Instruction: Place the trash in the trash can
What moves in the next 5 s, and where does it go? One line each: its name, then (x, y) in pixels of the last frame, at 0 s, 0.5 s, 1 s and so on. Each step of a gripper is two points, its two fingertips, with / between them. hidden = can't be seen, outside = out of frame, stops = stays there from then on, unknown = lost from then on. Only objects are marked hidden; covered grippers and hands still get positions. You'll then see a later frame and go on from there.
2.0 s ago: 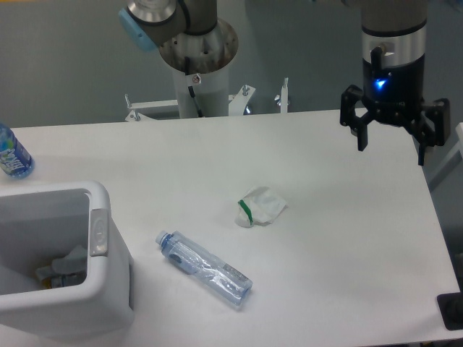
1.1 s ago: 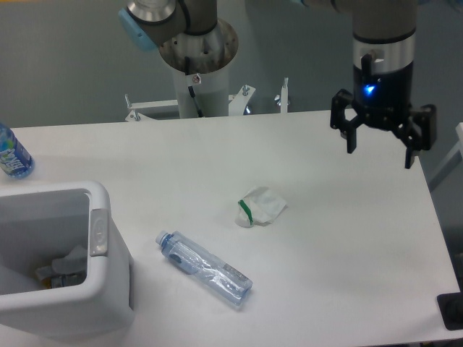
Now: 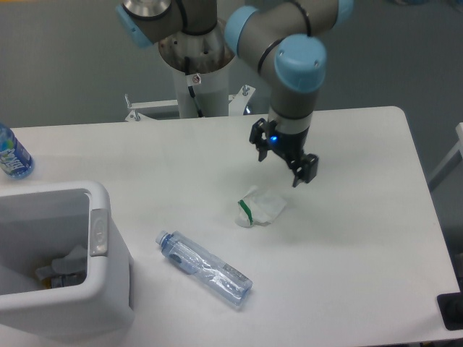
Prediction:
crumpled white wrapper with green stripe: (261, 207) (261, 207) (261, 207) (266, 214) (275, 221) (284, 241) (268, 248) (186, 236) (101, 234) (83, 247) (66, 260)
gripper: (296, 183)/(264, 160) (271, 197)/(247, 170) (264, 201)/(242, 175) (258, 196)/(258, 196) (265, 199)/(265, 199) (270, 229)/(270, 229) (275, 229)/(275, 229) (175, 208)/(175, 208) (65, 204)/(65, 204) (21, 202)/(21, 202) (58, 214)/outside

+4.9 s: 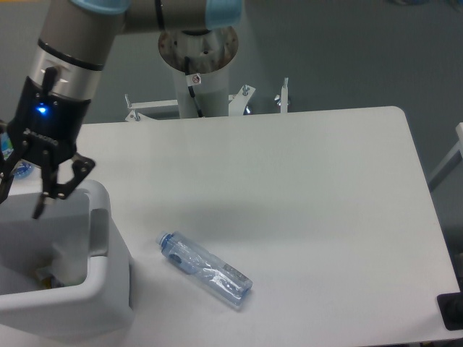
crumpled white wrapper with green stripe: (67, 259) (54, 272) stops
clear plastic bottle: (205, 269) (205, 269) (205, 269) (205, 269) (205, 269) (205, 269) (206, 269) (209, 267) (218, 265) (227, 262) (213, 257)
gripper: (52, 213)/outside (144, 219)/(77, 204) (254, 218)/(196, 224) (295, 249)/(249, 266) (271, 277)/(231, 293) (260, 276)/(223, 293) (255, 279)/(220, 297) (247, 282)/(223, 294) (243, 283)/(224, 292) (260, 290)/(237, 300) (278, 280)/(250, 284)

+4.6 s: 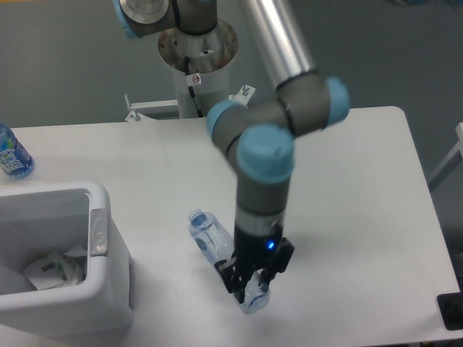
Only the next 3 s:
clear plastic bottle: (229, 262) (208, 256) (187, 250) (69, 257) (30, 261) (47, 261) (39, 273)
gripper: (264, 289)/(241, 299) (281, 278)/(250, 281) (226, 271)/(186, 266) (85, 281)/(42, 269) (37, 290)/outside (74, 276)/outside (251, 247)/(173, 248)

